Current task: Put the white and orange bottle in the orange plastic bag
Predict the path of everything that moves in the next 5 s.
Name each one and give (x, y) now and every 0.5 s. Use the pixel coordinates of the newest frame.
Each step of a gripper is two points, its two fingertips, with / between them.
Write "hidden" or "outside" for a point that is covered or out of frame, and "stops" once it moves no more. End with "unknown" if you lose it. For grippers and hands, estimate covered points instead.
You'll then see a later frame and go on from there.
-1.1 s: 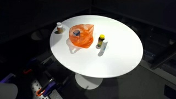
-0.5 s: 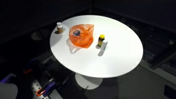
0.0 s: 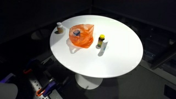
white and orange bottle: (60, 28) (60, 28) (60, 28) (60, 28) (59, 28) (59, 28) (59, 26) (60, 19) (63, 15) (68, 18) (74, 23)
gripper: outside (59, 9)/(51, 8) (63, 14)/(54, 13) (61, 19)/(53, 16) (61, 24)/(53, 21) (62, 25)/(54, 23) (60, 25)/(56, 24) (61, 17)/(57, 16) (63, 11)/(59, 9) (69, 15)/(66, 13) (75, 20)/(71, 18)

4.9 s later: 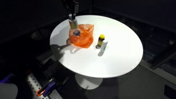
white and orange bottle: (73, 22) (77, 25) (78, 26) (80, 26) (83, 28) (84, 29) (84, 30) (84, 31) (84, 32) stops
gripper: (74, 19)/(70, 17) (78, 23)/(74, 20) (78, 23)/(74, 20) (81, 24)/(78, 21) (84, 26)/(80, 24) (85, 27)/(81, 25) (84, 27)/(81, 25) (85, 29)/(82, 27) (86, 29)/(81, 25) (87, 24)/(80, 20) (83, 19)/(75, 15)

